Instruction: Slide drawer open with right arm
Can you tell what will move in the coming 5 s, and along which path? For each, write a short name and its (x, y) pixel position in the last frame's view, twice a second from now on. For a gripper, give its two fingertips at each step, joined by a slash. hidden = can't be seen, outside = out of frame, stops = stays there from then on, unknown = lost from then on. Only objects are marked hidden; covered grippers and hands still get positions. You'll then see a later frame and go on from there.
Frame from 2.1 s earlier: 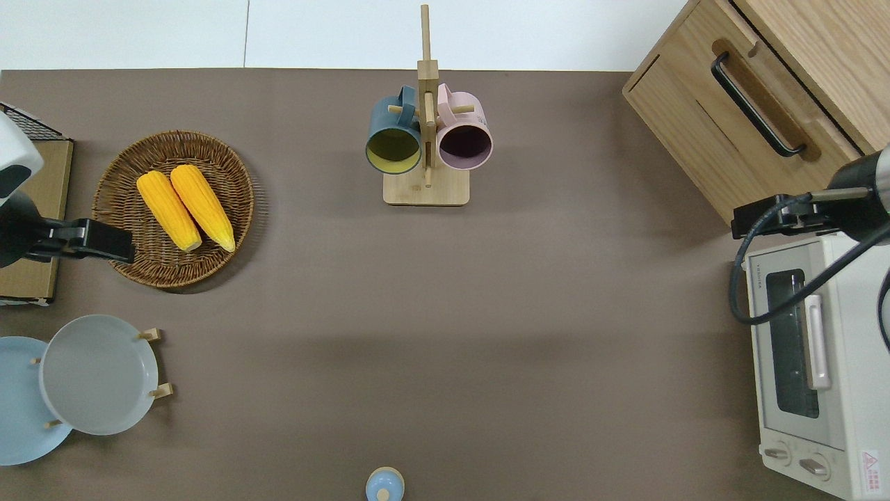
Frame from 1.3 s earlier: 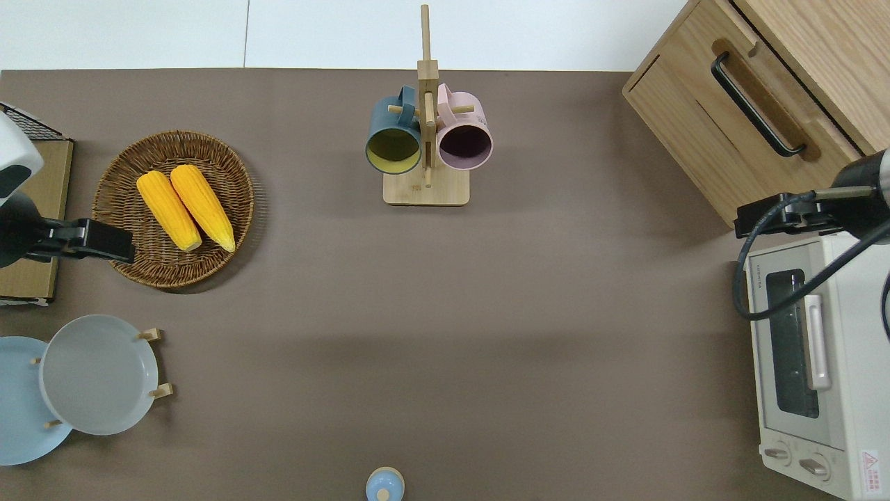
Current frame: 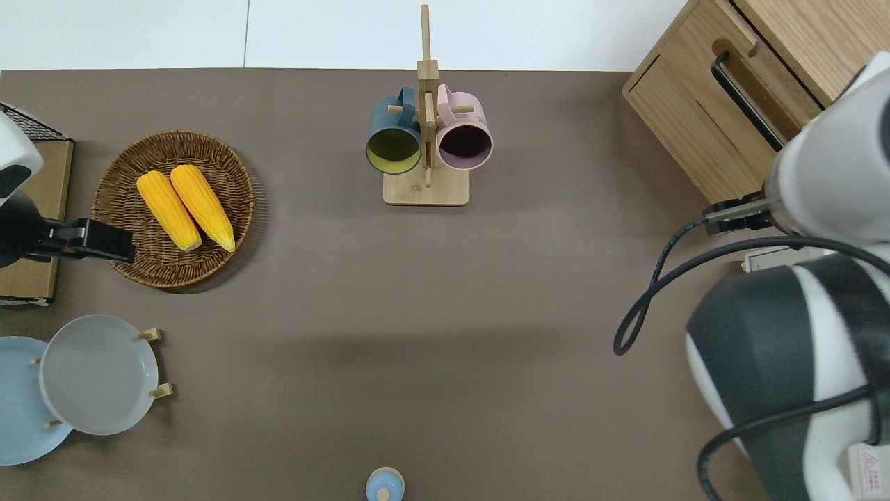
wooden drawer with black handle: (826, 64) (826, 64) (826, 64) (826, 64) (826, 64) (826, 64) (826, 64) (825, 65) (821, 67) (818, 69) (801, 78)
small green packet: hidden hidden hidden hidden hidden hidden hidden hidden hidden (791, 102) (775, 114)
right gripper: (705, 213)/(708, 227) (779, 151)/(775, 163) (807, 109)/(799, 120) (766, 96)/(758, 108) (747, 92)/(737, 104) (743, 97)/(734, 107) (761, 89)/(751, 100) (772, 86)/(761, 96) (763, 93)/(755, 101) (754, 100)/(748, 106) (733, 114)/(729, 120)

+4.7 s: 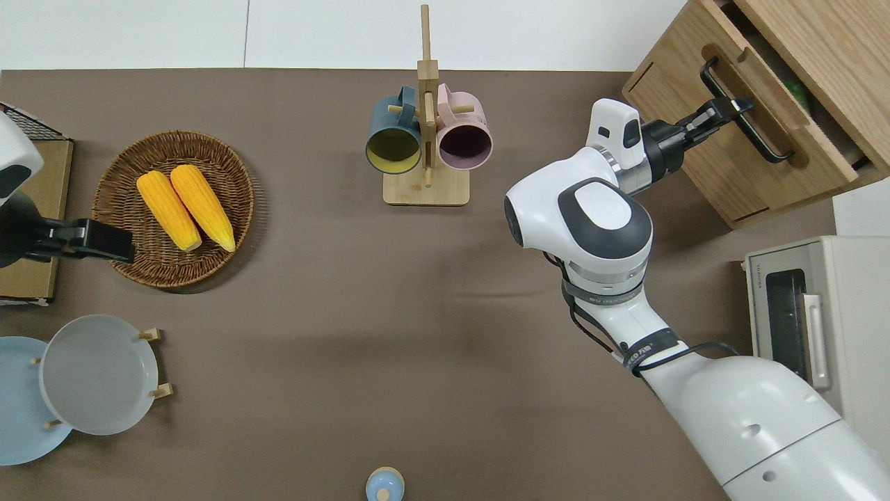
wooden drawer with black handle: (816, 70) (788, 86) (761, 104) (733, 122) (709, 137) (695, 147) stops
small green packet: (791, 102) (760, 124) (731, 146) (699, 167) (673, 184) (659, 195) stops
right gripper: (750, 103)/(745, 109) (718, 124)/(714, 130) (684, 146)/(681, 152) (649, 168)/(647, 173) (621, 186)/(618, 192) (606, 199)/(604, 205) (604, 198)/(601, 206) (587, 195)/(585, 203) (585, 193)/(582, 202) (583, 191)/(579, 200) (657, 202)/(654, 214)

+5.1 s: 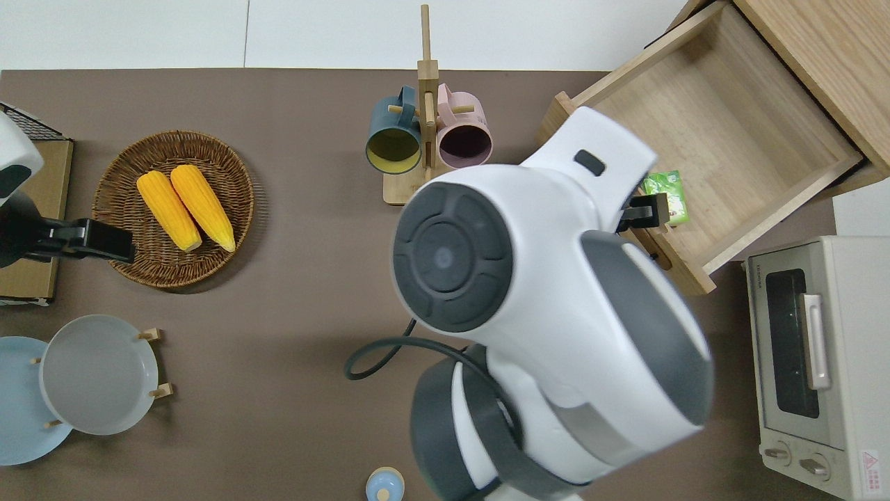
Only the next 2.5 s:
right gripper: (669, 203)/(666, 216) (616, 206)/(615, 222) (729, 200)/(729, 217) (767, 193)/(765, 209) (750, 192)/(748, 209) (739, 192)/(739, 207)

